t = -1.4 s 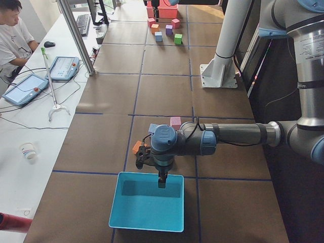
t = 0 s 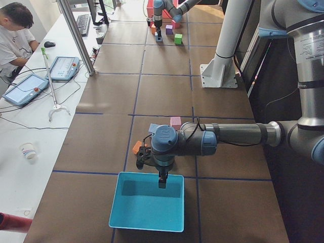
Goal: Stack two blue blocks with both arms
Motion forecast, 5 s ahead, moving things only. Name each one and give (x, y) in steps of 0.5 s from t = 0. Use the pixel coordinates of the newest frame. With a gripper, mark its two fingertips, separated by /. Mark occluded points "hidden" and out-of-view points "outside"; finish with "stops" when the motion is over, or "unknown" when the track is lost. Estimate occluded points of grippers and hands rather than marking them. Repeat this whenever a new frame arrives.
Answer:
light blue block: (158, 36) (156, 45) (154, 54) (156, 64) (160, 72) stops
robot's left gripper: (163, 184)/(166, 165) (163, 184)/(166, 165) (163, 182)/(165, 163) (163, 183)/(165, 164) (163, 182)/(165, 163) (151, 173)/(156, 155) (138, 154)/(144, 138) (145, 135)/(151, 121) (149, 131)/(153, 118) (150, 133)/(154, 121) (151, 135)/(155, 124)
robot's right gripper: (158, 39)/(156, 34) (155, 44)/(154, 41) (153, 63)/(153, 58) (158, 73)/(159, 68) (158, 74)/(159, 68) (148, 61)/(149, 54) (145, 28)/(144, 23) (159, 5)/(156, 1) (167, 1)/outside stops

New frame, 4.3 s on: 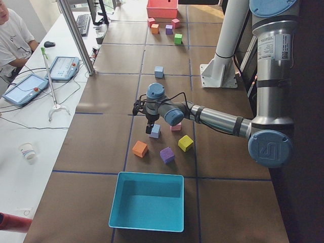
light blue block: (154, 131) (154, 131) (153, 116) (152, 99) (150, 82) (153, 74) (157, 69) (159, 65) stops
robot's left gripper: (149, 133)/(153, 121) (151, 134)/(155, 122) (152, 136)/(155, 126) (151, 127)/(153, 120) (147, 89)/(148, 84) (153, 67)/(153, 63) (157, 67)/(158, 62) (157, 69)/(158, 64) (157, 69)/(159, 61) (151, 70)/(153, 62) (134, 103)/(140, 93)

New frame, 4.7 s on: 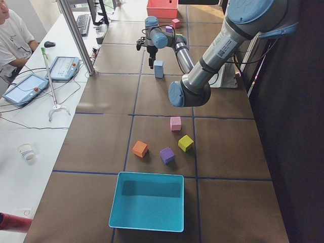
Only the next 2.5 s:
robot's left gripper: (144, 79)/(148, 71) (131, 126)/(138, 113) (154, 178)/(159, 160) (160, 189)/(164, 169) stops

